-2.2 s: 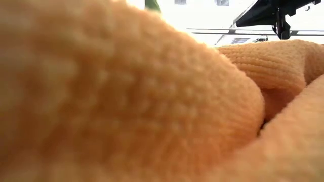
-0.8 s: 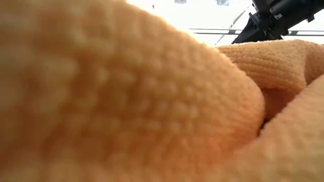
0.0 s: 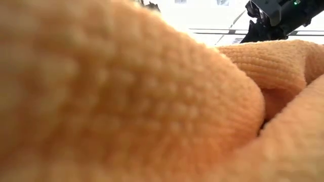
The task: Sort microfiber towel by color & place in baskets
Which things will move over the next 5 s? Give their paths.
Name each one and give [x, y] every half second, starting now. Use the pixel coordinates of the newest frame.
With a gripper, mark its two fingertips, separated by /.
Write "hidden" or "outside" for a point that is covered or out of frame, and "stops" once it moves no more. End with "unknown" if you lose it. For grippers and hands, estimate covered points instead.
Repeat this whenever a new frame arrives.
robot's left gripper: [155, 62]/[161, 60] [143, 31]/[146, 30] [126, 18]/[126, 18] [90, 7]/[90, 7] [77, 12]/[77, 12] [77, 11]/[77, 11] stops
robot's right gripper: [231, 56]/[231, 56] [230, 59]/[230, 59] [207, 23]/[207, 23] [215, 23]/[215, 23] outside outside outside outside outside outside outside

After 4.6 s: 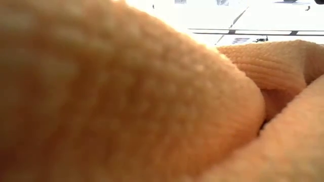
orange microfiber towel: [167, 99] [163, 96] [165, 75] [169, 49] [180, 27] [212, 23] [229, 41] [238, 65] [240, 75] [242, 84] [243, 91]
robot's left gripper: [78, 9]/[78, 9] [78, 9]/[78, 9] [78, 9]/[78, 9] [82, 3]/[82, 3] [82, 3]/[82, 3] [82, 4]/[82, 4] [95, 9]/[95, 9] [102, 7]/[102, 7] [105, 10]/[105, 10] stops
robot's right gripper: outside outside outside outside outside outside outside [227, 48]/[227, 48] [238, 72]/[238, 72] [238, 94]/[238, 94] [243, 107]/[243, 107]

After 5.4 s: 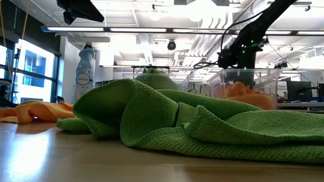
green microfiber towel: [195, 124] [195, 124] [195, 124] [195, 124] [195, 124] [195, 124] [191, 122] [169, 97] [129, 44] [140, 34] [152, 53]
robot's left gripper: [105, 12]/[105, 12] [105, 13]/[105, 13] [103, 15]/[103, 15] [103, 11]/[103, 8] [120, 32]/[118, 27] [131, 71]/[126, 67] [122, 107]/[117, 105] [115, 33]/[115, 33] outside outside outside
robot's right gripper: [242, 109]/[242, 109] [238, 77]/[239, 78] [239, 45]/[239, 45] [230, 15]/[230, 15] [230, 18]/[230, 18] [228, 17]/[228, 17] [227, 16]/[227, 16] [228, 17]/[228, 17] [227, 20]/[227, 20] [224, 50]/[224, 50] [230, 62]/[230, 62]

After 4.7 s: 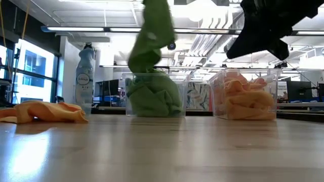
green microfiber towel: [151, 35] [153, 65] [154, 81] [154, 88] [154, 91] [155, 88] stops
green microfiber towel: [154, 85] [154, 87] [154, 91] [154, 96] stops
robot's left gripper: outside [155, 24]/[155, 24] [160, 67]/[160, 67] [157, 88]/[157, 88] [154, 95]/[158, 94] [158, 84]/[163, 83] [158, 49]/[163, 47] [136, 39]/[140, 38] [91, 57]/[92, 56] [80, 80]/[76, 81] [86, 101]/[78, 102]
robot's right gripper: [226, 56]/[226, 56] [231, 67]/[231, 67] [247, 73]/[247, 73] [251, 75]/[251, 75] [256, 75]/[256, 75] [257, 75]/[257, 75] [251, 75]/[251, 75] [235, 68]/[235, 68] [214, 52]/[214, 52] [207, 56]/[207, 56] [200, 58]/[200, 58]

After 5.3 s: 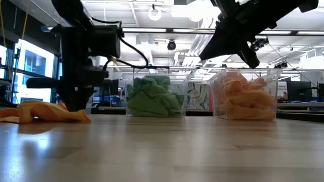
orange microfiber towel: [43, 113] [81, 99] [119, 85] [119, 79] [115, 80] [118, 80] [140, 71] [201, 33] [230, 24] [247, 34] [245, 54]
robot's left gripper: [81, 110]/[77, 111] [101, 67]/[101, 67] [118, 14]/[118, 14] [122, 2]/[122, 2] outside outside outside [117, 2]/outside [118, 6]/[118, 2] [119, 8]/[119, 6] [120, 15]/[121, 12]
robot's right gripper: [200, 58]/[200, 58] [195, 50]/[196, 51] outside/[164, 5] [125, 1]/[132, 7] [110, 12]/[118, 18] [112, 15]/[112, 15] [139, 14]/[139, 14] outside outside outside [228, 22]/[228, 22]

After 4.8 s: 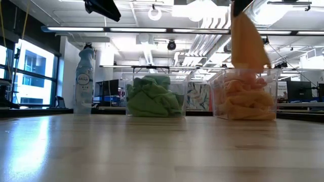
orange microfiber towel: [248, 51] [240, 60] [244, 64] [247, 69] [250, 73] [250, 81] [248, 86] [249, 85] [251, 80] [253, 77] [253, 77]
robot's right gripper: [237, 13]/[237, 13] [229, 32]/[229, 32] [255, 59]/[255, 59] [235, 45]/[235, 45] [240, 78]/[240, 78] [241, 92]/[241, 92] [240, 108]/[240, 108] [243, 99]/[244, 98] [250, 80]/[252, 79] [247, 61]/[251, 62] [231, 35]/[231, 35]

